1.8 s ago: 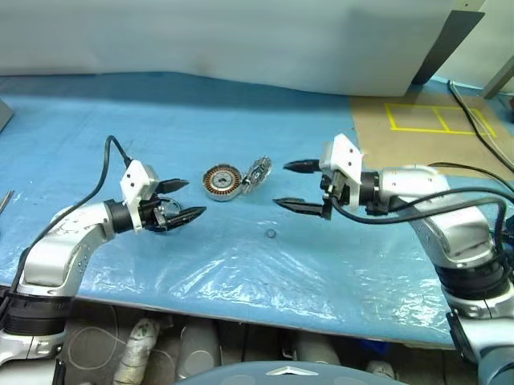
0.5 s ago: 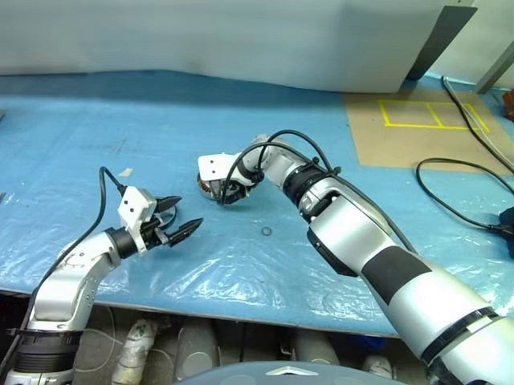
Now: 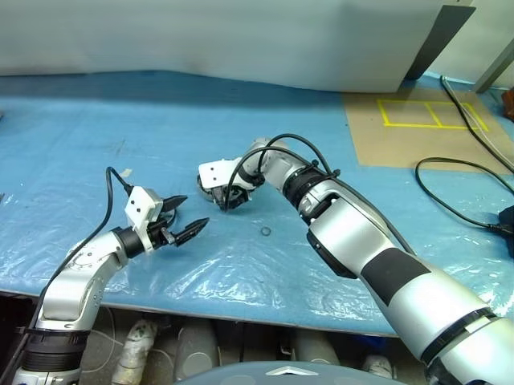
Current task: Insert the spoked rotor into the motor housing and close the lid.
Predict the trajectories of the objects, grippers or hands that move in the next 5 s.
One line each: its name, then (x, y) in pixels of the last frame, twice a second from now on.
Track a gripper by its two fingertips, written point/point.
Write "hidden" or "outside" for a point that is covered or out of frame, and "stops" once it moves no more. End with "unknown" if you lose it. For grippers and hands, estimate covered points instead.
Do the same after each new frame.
motor housing with copper coils: (216, 183) (216, 188) (243, 203) (242, 212) (241, 221) (240, 228) stops
round gray motor lid: hidden hidden (266, 164) (262, 171) (259, 178) (255, 184) (255, 186) stops
small metal ring: (266, 231) (266, 231) (266, 231) (269, 233) (272, 234) (274, 236) (274, 237) (275, 238) (276, 238) (280, 238) (274, 227)
left gripper: (188, 197)/(210, 218) (187, 196)/(207, 219) (188, 194)/(208, 217) (191, 194)/(211, 217) (194, 194)/(213, 218) (198, 197)/(217, 223) (210, 205)/(224, 234) (214, 207)/(227, 238) (213, 210)/(226, 240) stops
right gripper: (224, 184)/(221, 197) (226, 185)/(227, 196) (245, 201)/(256, 199) (247, 205)/(258, 205) (250, 209)/(260, 210) (262, 206)/(273, 221) (280, 203)/(278, 239) (280, 217)/(268, 250) (278, 229)/(271, 248) (279, 233)/(275, 243) (274, 221)/(270, 232)

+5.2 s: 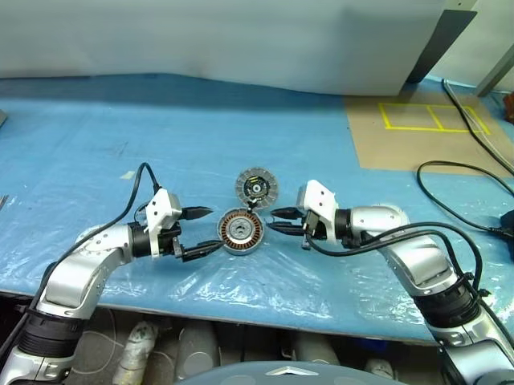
small metal ring: (270, 219) (254, 219) (246, 224) (243, 226) stops
left gripper: (214, 210)/(226, 241) (215, 220)/(224, 257) (217, 223)/(225, 263) (217, 225)/(225, 265) (216, 225)/(224, 264) (214, 225)/(222, 263) (214, 225)/(221, 263) (211, 226)/(219, 263) (211, 225)/(219, 262) (214, 225)/(222, 262) (215, 223)/(223, 260)
right gripper: (270, 213)/(266, 225) (253, 212)/(251, 225) (245, 217)/(243, 230) (242, 219)/(240, 232) (242, 218)/(241, 231) (240, 220)/(239, 232) (241, 216)/(240, 233) (231, 209)/(230, 215) (236, 219)/(235, 223) (243, 219)/(242, 223) (241, 216)/(241, 220)

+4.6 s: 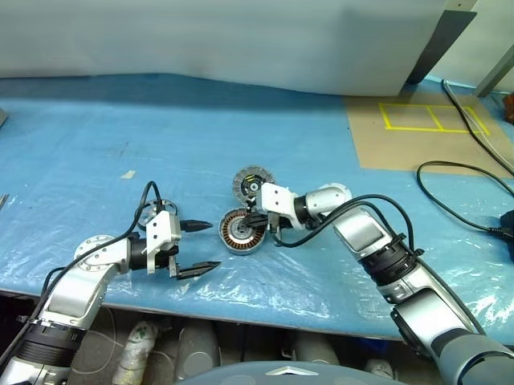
spoked rotor: (157, 216) (156, 216) (155, 216) (156, 215) (160, 214) (163, 212) (164, 212) (165, 213) (160, 215) (163, 216) (181, 213)
left gripper: (214, 225)/(222, 262) (216, 223)/(224, 259) (218, 220)/(226, 257) (211, 213)/(220, 248) (167, 185)/(181, 215) (156, 172)/(167, 201) (164, 187)/(167, 218) (171, 193)/(170, 220) (167, 200)/(164, 219) (170, 201)/(167, 221) (186, 199)/(185, 218)
right gripper: (243, 220)/(242, 224) (241, 215)/(240, 219) (240, 211)/(239, 214) (244, 208)/(243, 211) (269, 214)/(268, 218) (277, 212)/(276, 216) (262, 202)/(261, 206) (257, 199)/(256, 203) (260, 200)/(259, 204) (262, 200)/(261, 203) (267, 197)/(266, 201)

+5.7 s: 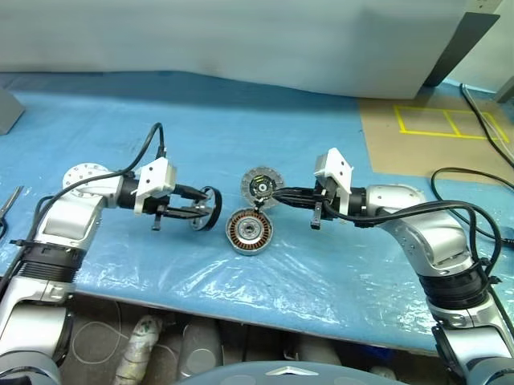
round gray motor lid: (263, 188) (263, 188) (263, 188) (263, 188) (263, 188) (261, 187) (260, 187) (261, 187) (256, 187) (256, 188) (253, 205)
spoked rotor: (206, 209) (238, 208) (240, 218) (241, 220) (247, 226) (248, 229) (247, 229) (248, 229) (244, 229) (245, 229) hidden
left gripper: (209, 197)/(210, 213) (240, 195)/(239, 212) (243, 206)/(241, 223) (246, 206)/(242, 225) (251, 201)/(243, 226) (240, 182)/(238, 206) (223, 171)/(229, 192) (215, 187)/(221, 208) (223, 202)/(228, 228) (222, 209)/(227, 236) (219, 208)/(222, 235)
right gripper: (273, 192)/(272, 197) (285, 193)/(284, 196) (289, 195)/(288, 199) (290, 196)/(289, 199) (290, 196)/(289, 199) (272, 203)/(271, 207) (250, 216)/(249, 220) (252, 215)/(251, 218) (287, 184)/(286, 186) (266, 175)/(265, 179) (249, 193)/(248, 197)

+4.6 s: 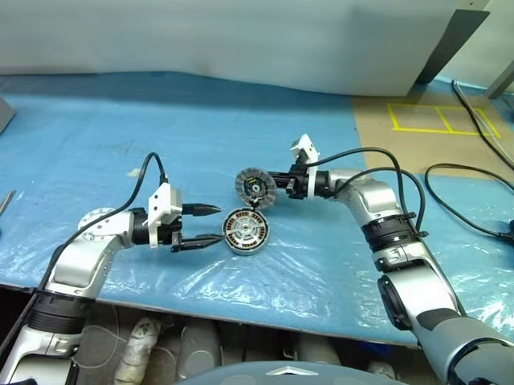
round gray motor lid: (256, 188) (252, 209) (247, 229) (248, 229) (248, 228) (247, 227) (243, 224) (241, 224) (244, 222) stops
left gripper: (222, 210)/(226, 237) (218, 208)/(222, 235) (215, 205)/(218, 233) (217, 203)/(220, 231) (218, 202)/(221, 229) (218, 202)/(221, 229) stops
right gripper: (259, 175)/(258, 179) (247, 198)/(246, 202) (235, 221)/(234, 225) (244, 209)/(239, 231) (250, 209)/(244, 241) (246, 210)/(241, 239) (242, 207)/(236, 234) (239, 207)/(233, 234) (243, 206)/(238, 232) stops

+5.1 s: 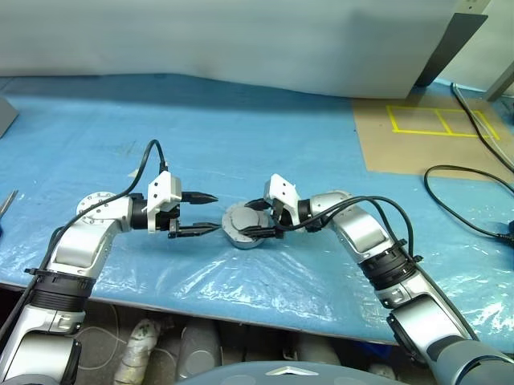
motor housing with copper coils: (245, 227) (245, 228) (245, 228) (244, 228) (243, 228) (240, 229) (236, 230) stops
round gray motor lid: (246, 222) (244, 222) (245, 223) (245, 223) (245, 224) (241, 224) (238, 225) stops
left gripper: (218, 200)/(222, 225) (219, 200)/(222, 226) (220, 198)/(224, 224) (222, 194)/(226, 219) (224, 190)/(228, 215) (222, 193)/(226, 217) (220, 196)/(224, 219) (217, 199)/(223, 222) (220, 196)/(225, 219) (220, 190)/(225, 212) (215, 193)/(220, 216)
right gripper: (244, 205)/(239, 232) (244, 204)/(237, 229) (244, 206)/(238, 231) (244, 206)/(238, 232) (244, 207)/(238, 233) (240, 208)/(233, 233) (236, 209)/(228, 234) stops

